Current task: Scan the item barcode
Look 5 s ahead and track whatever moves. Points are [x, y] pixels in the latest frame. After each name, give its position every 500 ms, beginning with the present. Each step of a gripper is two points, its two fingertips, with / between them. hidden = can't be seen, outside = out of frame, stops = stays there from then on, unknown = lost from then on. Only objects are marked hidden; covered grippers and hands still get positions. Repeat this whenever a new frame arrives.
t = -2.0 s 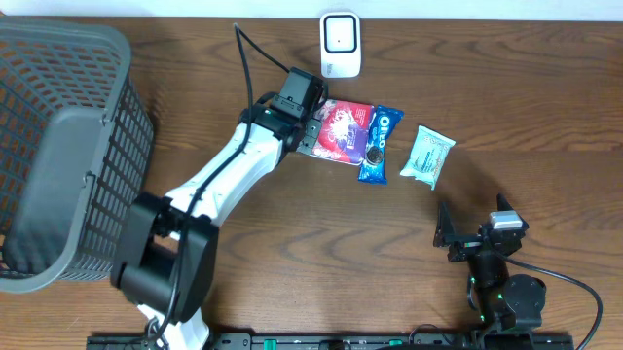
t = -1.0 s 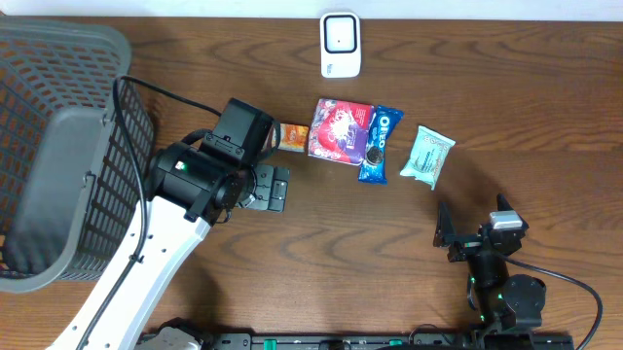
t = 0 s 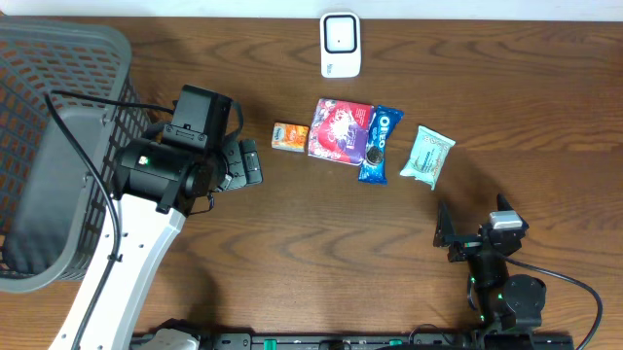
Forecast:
left gripper: [248, 167]/[232, 122] [248, 167]/[232, 122] [248, 166]/[232, 122] [250, 167]/[232, 122] [258, 173]/[241, 126] [280, 183]/[266, 133] [303, 191]/[296, 138] [310, 194]/[305, 141] [312, 192]/[306, 140] [313, 190]/[306, 138] [316, 183]/[306, 132]

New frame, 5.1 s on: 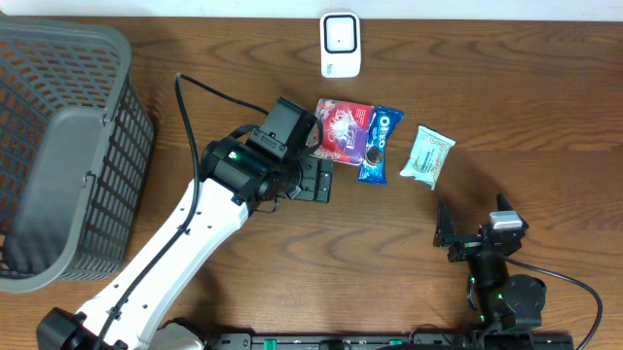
left gripper: [316, 182]/[307, 130] [321, 172]/[309, 122] [329, 180]/[322, 129] [332, 184]/[329, 134] [331, 184]/[329, 134] [332, 185]/[330, 135] [329, 184]/[325, 134] [315, 179]/[310, 129] [279, 164]/[269, 117] [275, 164]/[262, 115] [288, 171]/[276, 121]

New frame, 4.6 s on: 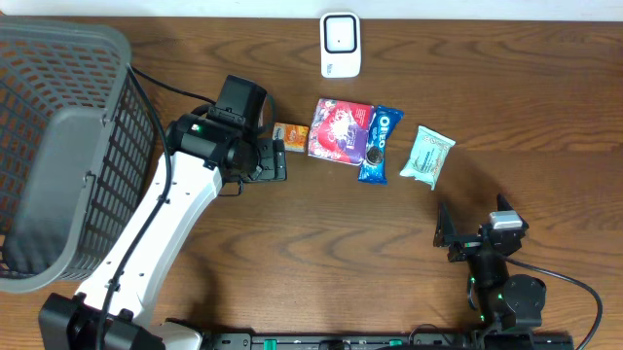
left gripper: [274, 163]/[261, 115] [292, 173]/[280, 122] [310, 183]/[299, 130] [317, 187]/[307, 133] [320, 182]/[309, 129] [312, 162]/[301, 113] [282, 146]/[274, 101] [258, 150]/[253, 107] stops
right gripper: [442, 202]/[500, 194] [442, 202]/[500, 194] [442, 202]/[500, 194] [442, 202]/[500, 194] [442, 202]/[500, 194] [442, 202]/[500, 194] [442, 202]/[500, 194] [428, 207]/[478, 192] [428, 194]/[476, 183] [422, 159]/[453, 152] [407, 146]/[421, 130]

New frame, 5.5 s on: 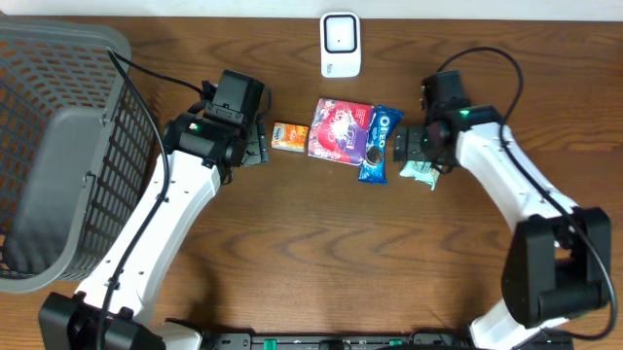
mint green wipes packet: [427, 157] [425, 155] [422, 154] [421, 141] [406, 153] [402, 157] [402, 157] [402, 157] [401, 157] [405, 163] [413, 170]
right gripper: [404, 156]/[428, 132] [406, 157]/[426, 138] [408, 159]/[423, 145] [411, 145]/[415, 139] [438, 163]/[435, 150] [429, 149]/[427, 142] [416, 149]/[415, 145] [407, 152]/[407, 148] [402, 149]/[403, 145] [407, 155]/[407, 150] [417, 164]/[418, 158]

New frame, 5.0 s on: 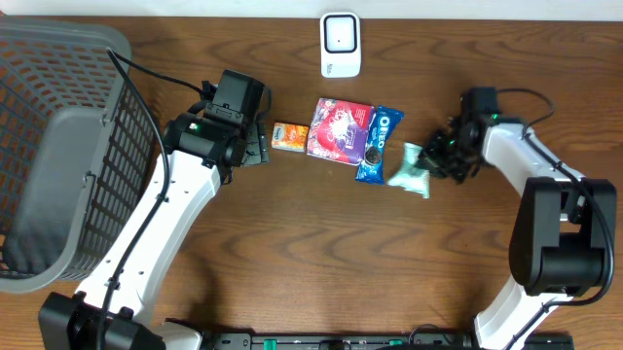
mint green wipes packet: [413, 170] [486, 158] [461, 162] [441, 165] [441, 162] [441, 159] [445, 158] [450, 163] [454, 167] [447, 163] [400, 142]
right gripper: [417, 164]/[418, 158] [471, 151]/[477, 146] [439, 150]/[448, 145] [413, 150]/[425, 144] [412, 150]/[425, 144] [411, 150]/[425, 145] [419, 149]/[431, 144] [419, 151]/[437, 146] [426, 165]/[441, 158] [431, 161]/[438, 155] [397, 146]/[399, 142]

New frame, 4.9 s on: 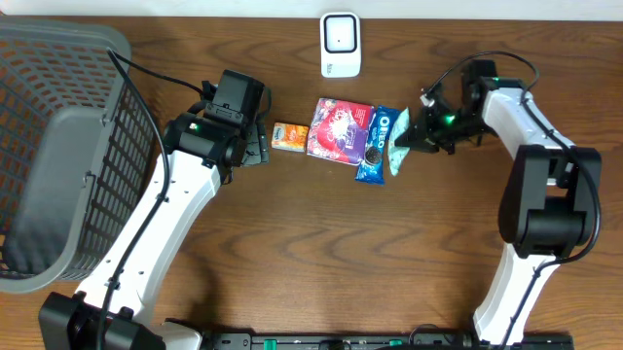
mint green wipes packet: [399, 141] [405, 148] [418, 155] [429, 159] [429, 158] [449, 146] [448, 146] [454, 136] [467, 141] [471, 148] [481, 165]
right gripper: [395, 145]/[397, 140] [405, 152]/[406, 148] [428, 153]/[429, 148] [446, 152]/[447, 147] [425, 155]/[428, 150] [452, 130]/[457, 126] [447, 145]/[453, 140] [448, 135]/[455, 131] [454, 126]/[462, 123] [449, 138]/[464, 137] [451, 153]/[477, 153]

